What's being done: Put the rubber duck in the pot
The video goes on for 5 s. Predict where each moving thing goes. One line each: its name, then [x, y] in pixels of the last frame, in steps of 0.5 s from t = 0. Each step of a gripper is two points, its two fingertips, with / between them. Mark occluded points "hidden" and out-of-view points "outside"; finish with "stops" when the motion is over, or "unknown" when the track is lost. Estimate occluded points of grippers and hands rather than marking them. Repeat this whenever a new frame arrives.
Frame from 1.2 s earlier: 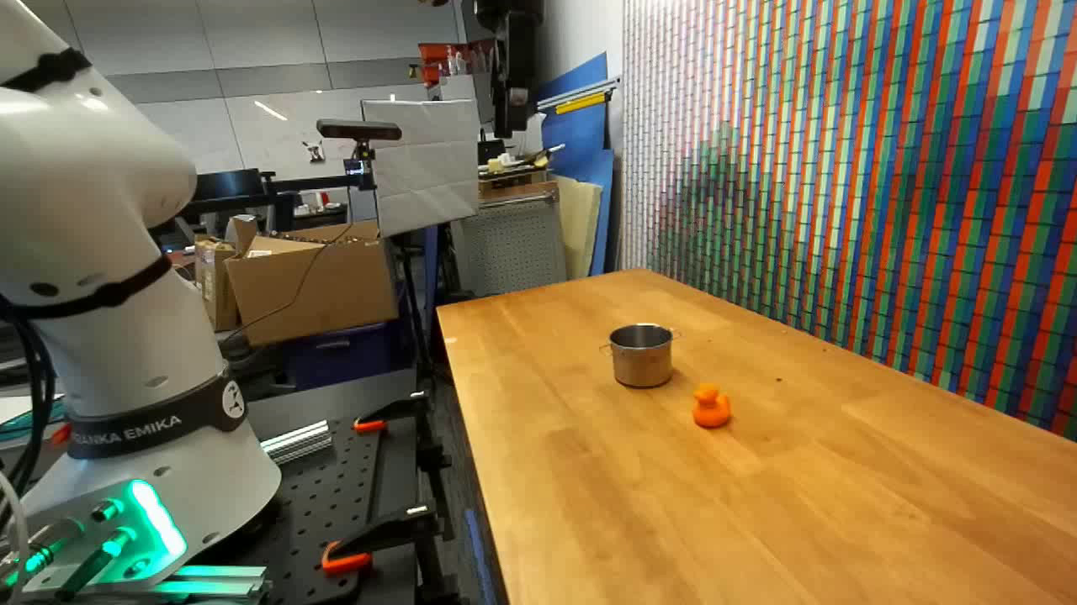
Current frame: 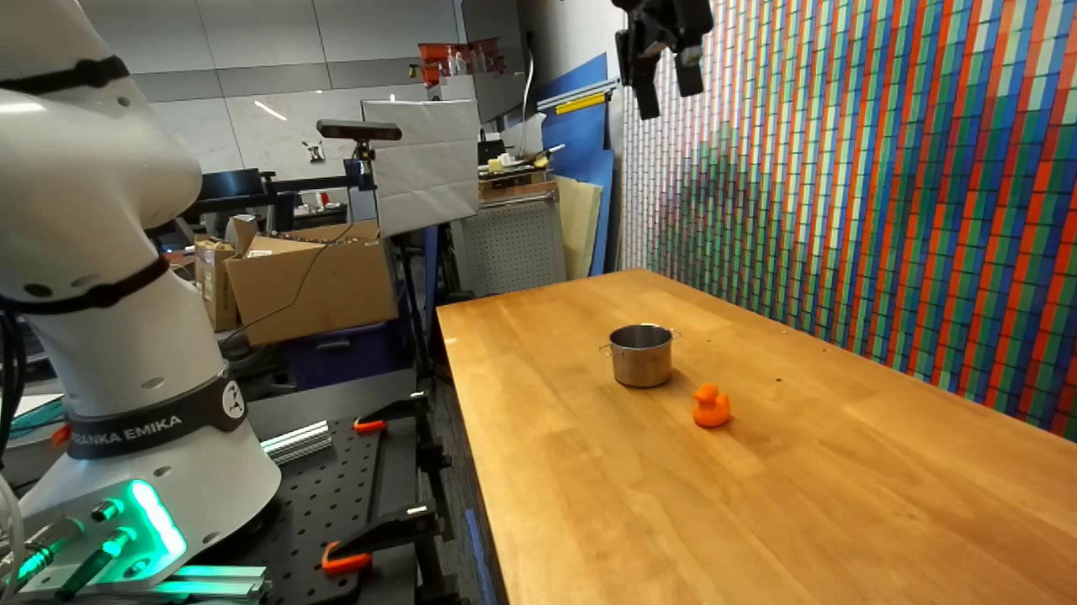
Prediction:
orange rubber duck: [712, 407] [712, 407] [712, 407] [712, 407] [711, 407] [702, 382] [678, 307] [651, 261] [633, 300] [632, 350] hidden
gripper: [695, 93]/[655, 117] [754, 220]/[708, 221] [734, 344]/[691, 325] [736, 404]/[693, 377] [725, 433]/[691, 408] [725, 429]/[706, 414] [709, 339]/[692, 328] [655, 278]/[640, 270] [642, 296]/[628, 288] [659, 291]/[629, 275] [686, 203]/[646, 202]

